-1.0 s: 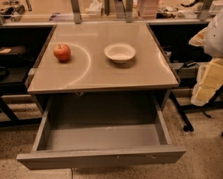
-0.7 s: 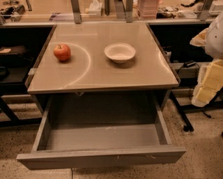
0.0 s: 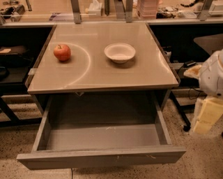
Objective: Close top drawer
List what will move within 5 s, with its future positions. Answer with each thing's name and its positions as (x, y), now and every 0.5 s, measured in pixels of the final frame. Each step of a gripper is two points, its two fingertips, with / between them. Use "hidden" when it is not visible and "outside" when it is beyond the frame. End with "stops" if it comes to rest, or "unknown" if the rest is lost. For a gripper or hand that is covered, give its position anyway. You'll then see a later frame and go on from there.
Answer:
gray wooden drawer: (102, 131) (102, 131) (102, 131) (102, 131) (102, 131) (102, 130) (102, 128) (102, 128) (102, 128) (102, 119) (102, 110)
robot gripper with yellow fingers: (184, 74)/(194, 135) (172, 116)/(179, 153) (166, 145)/(168, 158) (163, 152)/(164, 159) (157, 163)/(158, 167) (150, 163)/(152, 167) (148, 160)/(149, 164) (148, 160)/(149, 164) (148, 155)/(149, 176) (140, 138)/(141, 160) (132, 122)/(133, 144)

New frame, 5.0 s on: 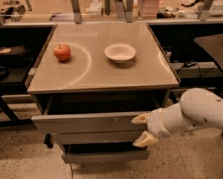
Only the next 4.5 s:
gray wooden drawer: (102, 110) (102, 107) (102, 106) (102, 105) (102, 105) (102, 105) (102, 105) (102, 105) (102, 105) (102, 103)
robot gripper with yellow fingers: (132, 122)/(133, 144) (130, 120)/(130, 124) (132, 117)/(132, 121) (132, 117)/(134, 123) (134, 116)/(136, 134) (146, 108)/(153, 158) (142, 113)/(146, 148) (138, 117)/(140, 140) (139, 113)/(144, 147) (141, 108)/(146, 151)

